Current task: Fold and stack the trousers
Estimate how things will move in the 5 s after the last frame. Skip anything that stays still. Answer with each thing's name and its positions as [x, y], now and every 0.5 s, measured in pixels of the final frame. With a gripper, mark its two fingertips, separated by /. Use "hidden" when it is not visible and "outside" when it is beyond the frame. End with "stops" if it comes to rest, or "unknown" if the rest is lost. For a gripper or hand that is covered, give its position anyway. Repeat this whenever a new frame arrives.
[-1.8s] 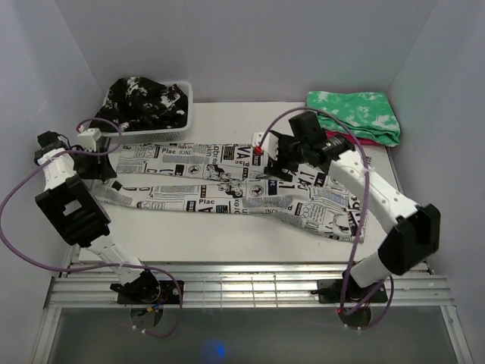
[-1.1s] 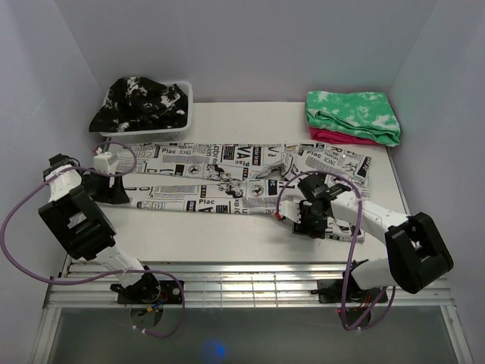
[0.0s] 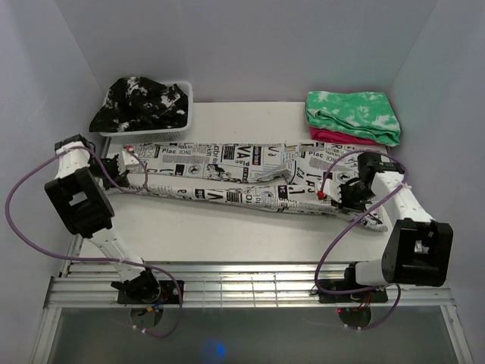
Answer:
newspaper-print trousers: [260, 177] [260, 178] [259, 179] [259, 179] [257, 183] [255, 190] [254, 192] [255, 193] stops
robot's left gripper: [129, 186]/[129, 186] [126, 170]/[135, 180] [109, 195]/[123, 194] [117, 192]/[132, 190] [114, 192]/[114, 192] [105, 213]/[110, 213] [103, 183]/[117, 188] [130, 203]/[141, 206] [124, 175]/[136, 179] [145, 159]/[155, 160] [143, 179]/[152, 183]
robot's right gripper: [343, 211]/[343, 211] [347, 207]/[347, 207] [352, 209]/[352, 209] [350, 217]/[350, 217] [350, 221]/[350, 221] [352, 245]/[348, 226] [347, 200]/[351, 189] [353, 221]/[358, 217] [363, 193]/[371, 186] [347, 172]/[354, 168] [352, 187]/[358, 182]

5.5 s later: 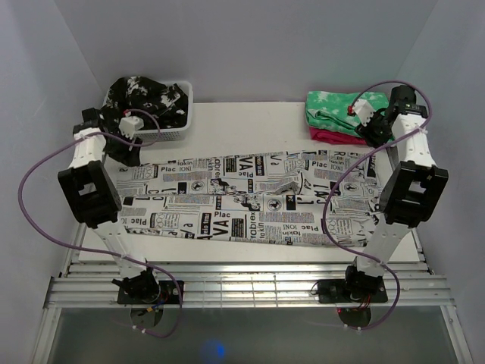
newspaper-print trousers: [255, 199] [255, 199] [255, 199] [255, 199] [257, 197] [263, 187] [262, 192] [264, 200] [273, 206] [275, 210] [272, 214]
robot's left gripper: [129, 158]/[141, 165] [135, 161]/[146, 171] [129, 152]/[137, 165] [129, 157]/[133, 170] [132, 166]/[132, 166] [131, 155]/[131, 155] [125, 157]/[125, 157] [117, 171]/[117, 171] [129, 210]/[129, 210] [115, 211]/[115, 211] [122, 233]/[122, 233]
robot's right gripper: [368, 146]/[374, 137] [361, 161]/[364, 149] [363, 165]/[366, 151] [364, 161]/[364, 161] [363, 159]/[363, 158] [377, 132]/[377, 131] [388, 154]/[389, 153] [398, 165]/[399, 163] [387, 212]/[387, 211] [396, 206]/[396, 205] [390, 225]/[391, 223]

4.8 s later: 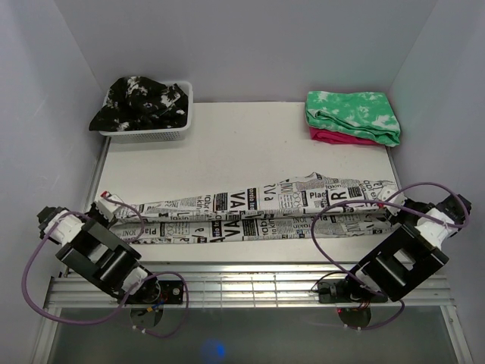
newspaper-print trousers: [273, 214] [270, 215] [270, 215] [270, 215] [264, 197] [265, 188] [265, 187] [265, 187] [263, 187] [237, 183] [242, 182]
robot's left gripper: [116, 218]/[116, 218] [100, 231]/[114, 244] [109, 215]/[121, 225] [128, 223]/[139, 226] [131, 186]/[141, 185] [123, 178]/[135, 176] [107, 194]/[119, 185] [120, 188]/[126, 181] [130, 183]/[130, 183] [98, 150]/[98, 150] [197, 163]/[197, 163]
robot's right gripper: [397, 209]/[398, 208] [391, 234]/[400, 219] [385, 207]/[394, 189] [361, 224]/[369, 215] [355, 203]/[366, 199] [343, 185]/[350, 181] [322, 201]/[328, 197] [323, 206]/[329, 202] [323, 206]/[329, 202] [324, 196]/[330, 192] [340, 196]/[346, 194]

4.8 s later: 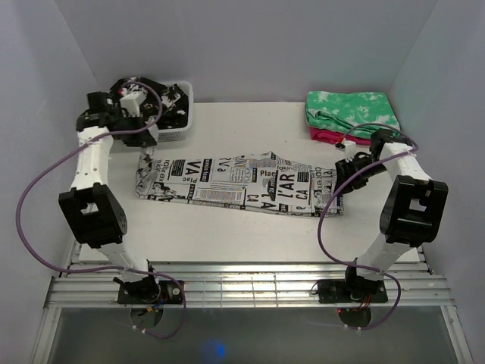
newspaper-print trousers: [239, 183] [244, 182] [249, 181] [250, 181] [250, 181] [246, 180] [234, 178] [243, 179] [247, 182] [250, 184] [253, 183]
robot's left gripper: [155, 143]/[155, 143] [218, 181]/[218, 181] [209, 169]/[229, 170] [126, 168]/[142, 162] [150, 178]/[157, 170] [160, 179]/[160, 179] [151, 146]/[151, 146] [232, 161]/[232, 161] [250, 179]/[250, 179] [254, 179]/[254, 179] [278, 173]/[278, 173]
robot's right gripper: [333, 195]/[339, 192] [340, 197]/[346, 195] [341, 198]/[347, 197] [341, 199]/[349, 200] [341, 202]/[349, 202] [340, 202]/[348, 203] [338, 200]/[345, 202] [329, 199]/[333, 202] [308, 197]/[312, 202] [298, 197]/[298, 198] [297, 197]/[297, 197]

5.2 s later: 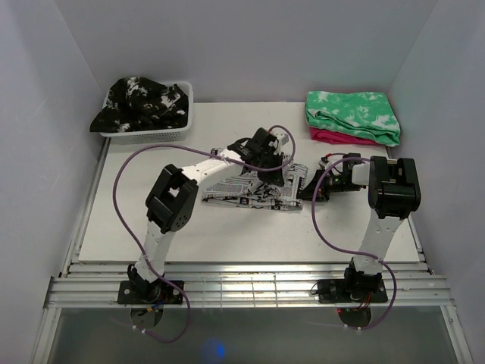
newspaper-print trousers: [255, 183] [255, 182] [255, 182] [255, 182] [255, 182] [255, 181] [255, 181] [257, 184] [258, 184] [263, 186] [265, 187]
robot's left gripper: [283, 184]/[283, 184] [286, 192]/[286, 192] [287, 191]/[287, 191] [288, 190]/[288, 190] [286, 188]/[304, 187] [251, 172]/[270, 171] [219, 176]/[226, 172] [223, 187]/[228, 186] [254, 178]/[256, 197] [283, 204]/[278, 223] [287, 206]/[287, 206]
robot's right gripper: [297, 197]/[297, 197] [297, 197]/[297, 197] [297, 197]/[297, 197] [297, 197]/[297, 197] [297, 196]/[298, 197] [306, 175]/[312, 179] [266, 178]/[272, 180] [278, 199]/[280, 199] [301, 195]/[302, 195] [322, 199]/[324, 201] [329, 188]/[343, 194]

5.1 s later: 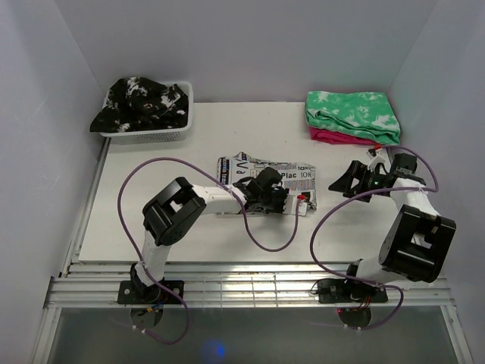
newspaper-print trousers: [265, 187] [261, 187] [258, 187] [257, 184] [257, 184] [257, 185] [256, 187] [255, 187] [263, 167] [284, 124] [303, 105]
robot's left gripper: [287, 206]/[287, 206] [282, 207]/[282, 207] [281, 205]/[281, 205] [282, 192]/[283, 193] [282, 193]/[282, 194] [281, 196]/[282, 196] [280, 203]/[280, 203] [280, 202]/[280, 203] [266, 174]/[271, 197] [238, 178]/[249, 201] [236, 177]/[248, 200]
robot's right gripper: [329, 188]/[343, 194] [317, 194]/[323, 207] [307, 192]/[310, 206] [306, 191]/[308, 204] [302, 182]/[300, 197] [303, 178]/[300, 195] [295, 180]/[294, 195] [286, 187]/[287, 190] [286, 158]/[288, 158] [299, 106]/[302, 105] [311, 85]/[313, 83]

